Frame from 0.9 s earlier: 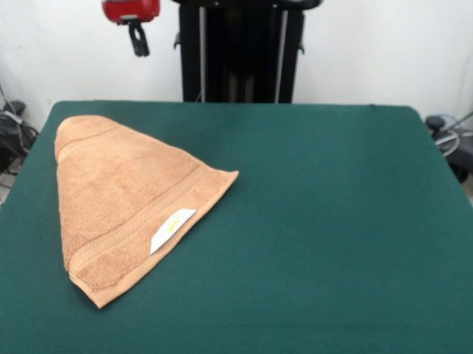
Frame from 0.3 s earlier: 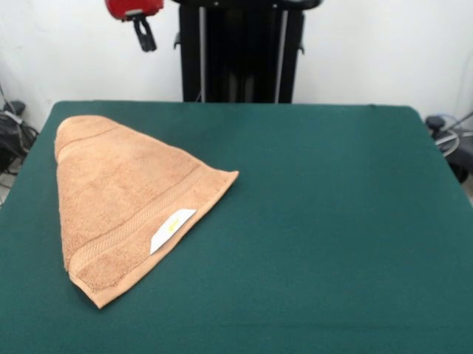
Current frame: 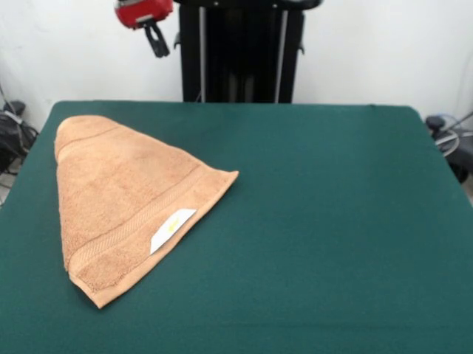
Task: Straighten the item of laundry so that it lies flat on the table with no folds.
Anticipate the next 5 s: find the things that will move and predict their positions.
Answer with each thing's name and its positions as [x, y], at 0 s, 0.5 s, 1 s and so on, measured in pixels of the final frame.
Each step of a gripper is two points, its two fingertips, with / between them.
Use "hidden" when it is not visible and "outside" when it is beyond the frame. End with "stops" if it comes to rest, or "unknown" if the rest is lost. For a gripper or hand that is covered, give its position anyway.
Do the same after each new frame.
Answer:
gripper: [164, 55]/[164, 55] [177, 65]/[177, 65] [181, 65]/[181, 65] [172, 68]/[172, 68] [159, 86]/[159, 86] [151, 98]/[151, 98] [148, 106]/[148, 106] [148, 114]/[148, 114] [152, 115]/[152, 115] [154, 113]/[154, 113] [158, 120]/[158, 120]

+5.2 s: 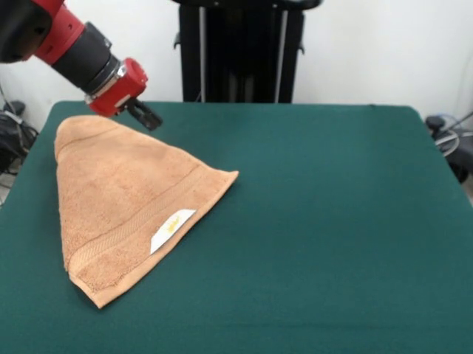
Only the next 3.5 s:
gripper: [158, 125]/[158, 125] [145, 149]/[145, 149] [141, 157]/[141, 157] [138, 154]/[138, 154] [139, 158]/[139, 158] stops

